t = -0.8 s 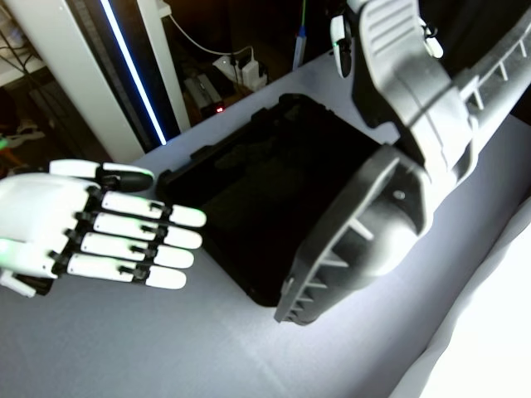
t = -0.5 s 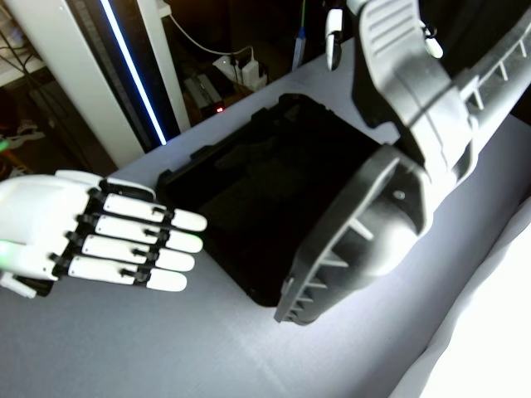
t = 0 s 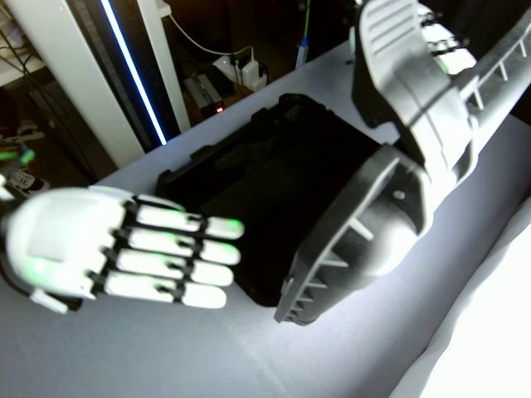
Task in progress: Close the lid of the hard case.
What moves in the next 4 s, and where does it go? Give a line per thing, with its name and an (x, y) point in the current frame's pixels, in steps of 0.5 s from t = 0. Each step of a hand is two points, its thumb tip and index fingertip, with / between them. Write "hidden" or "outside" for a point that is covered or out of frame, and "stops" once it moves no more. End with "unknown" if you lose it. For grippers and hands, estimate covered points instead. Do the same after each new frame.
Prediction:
black hard case lid: (412, 172) (412, 172) (412, 172) (409, 170) (358, 149) (302, 141) (281, 152) (280, 164) (279, 169)
left robot hand: (184, 212)/(242, 229) (209, 223)/(279, 293) (217, 253)/(292, 352) (250, 248)/(350, 340) (245, 214)/(354, 268) (212, 187)/(312, 217) (182, 187)/(267, 222) (160, 188)/(232, 234) (146, 179)/(211, 225)
right robot hand: (363, 81)/(435, 87) (394, 95)/(473, 104) (408, 107)/(485, 114) (426, 110)/(508, 123) (424, 91)/(501, 117) (394, 63)/(468, 96) (359, 54)/(431, 92) (341, 63)/(400, 92) (334, 61)/(394, 79)

